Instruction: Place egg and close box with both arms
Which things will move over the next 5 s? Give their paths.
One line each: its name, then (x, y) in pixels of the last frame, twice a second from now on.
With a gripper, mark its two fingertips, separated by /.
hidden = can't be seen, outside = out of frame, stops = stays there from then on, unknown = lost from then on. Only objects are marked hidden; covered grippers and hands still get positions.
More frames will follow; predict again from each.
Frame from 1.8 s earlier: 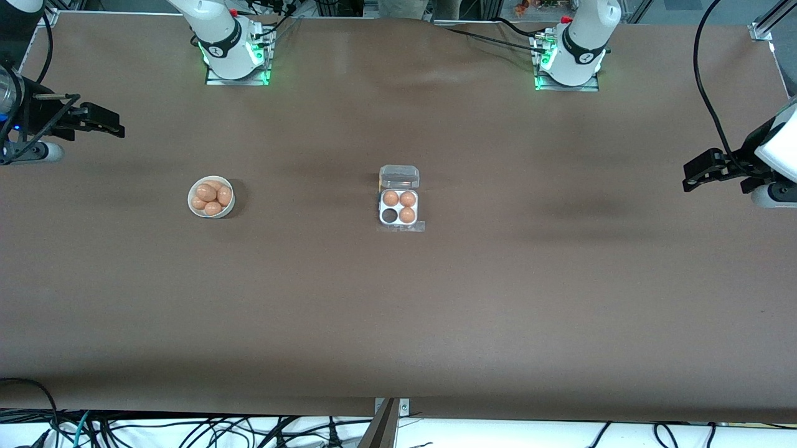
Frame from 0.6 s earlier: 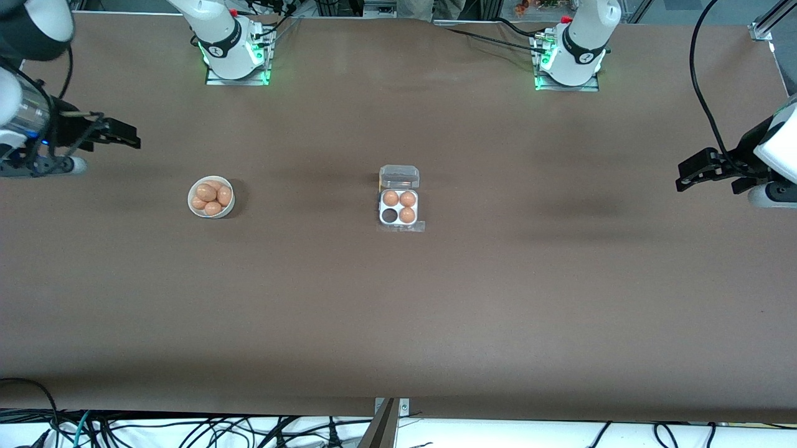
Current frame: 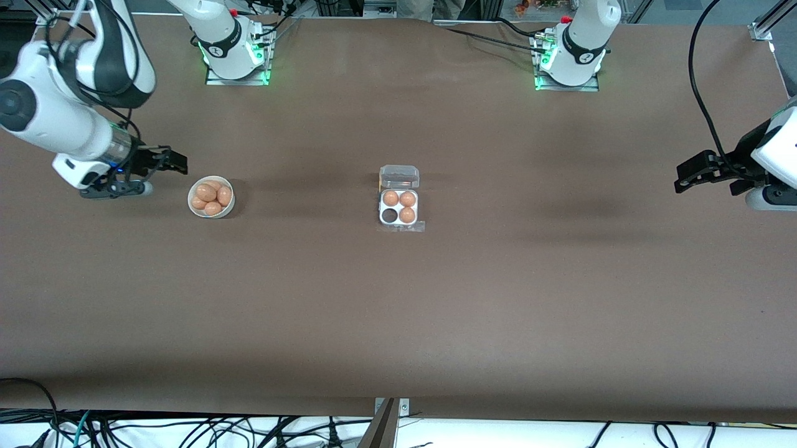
brown egg: (205, 193) (205, 193) (205, 193) (205, 193) (205, 193) (205, 193) (196, 189) (183, 184) (169, 178) (246, 194) (332, 212)
robot's right gripper: (149, 174)/(185, 171) (175, 185)/(207, 182) (189, 191)/(221, 188) (190, 191)/(221, 187) (191, 190)/(220, 187) (199, 190)/(215, 188) (187, 184)/(203, 182) (126, 162)/(147, 160) (149, 168)/(171, 167) (268, 194)/(288, 196) (342, 210)/(360, 212)

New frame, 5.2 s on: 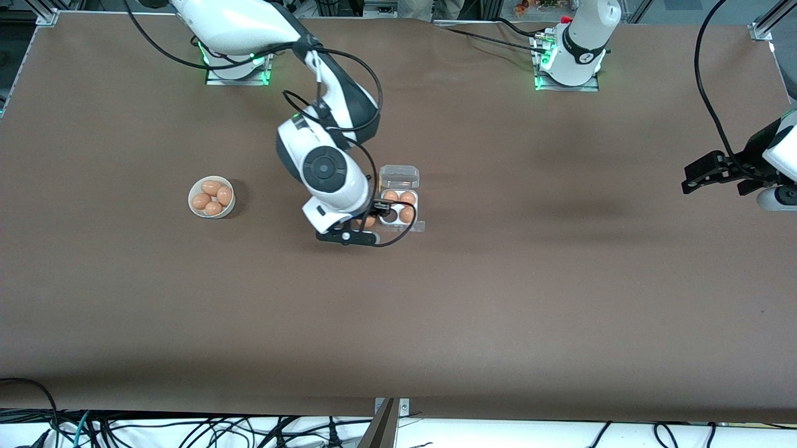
brown egg: (369, 220) (385, 218) stops
robot's left gripper: (686, 188)/(738, 189) (687, 188)/(739, 189) (687, 188)/(739, 189) (691, 189)/(743, 189) (687, 188)/(738, 189) (557, 172)/(584, 173) (451, 144)/(451, 144) (421, 145)/(422, 145) (408, 162)/(409, 161) (408, 185)/(410, 184) (442, 200)/(451, 198)
robot's right gripper: (357, 212)/(375, 214) (379, 210)/(396, 212) (381, 210)/(397, 212) (373, 210)/(404, 214) (336, 210)/(371, 216) (220, 199)/(262, 201) (128, 163)/(171, 163) (90, 152)/(134, 151) stops

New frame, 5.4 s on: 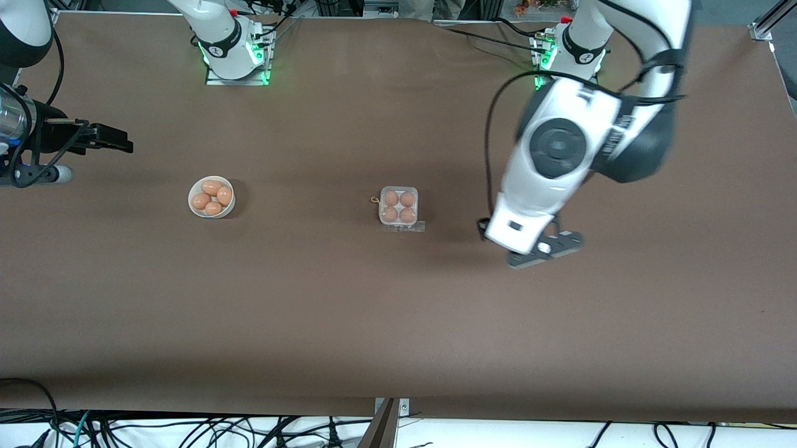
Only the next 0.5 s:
robot's left gripper: (492, 235)/(523, 226) (592, 249)/(640, 243)

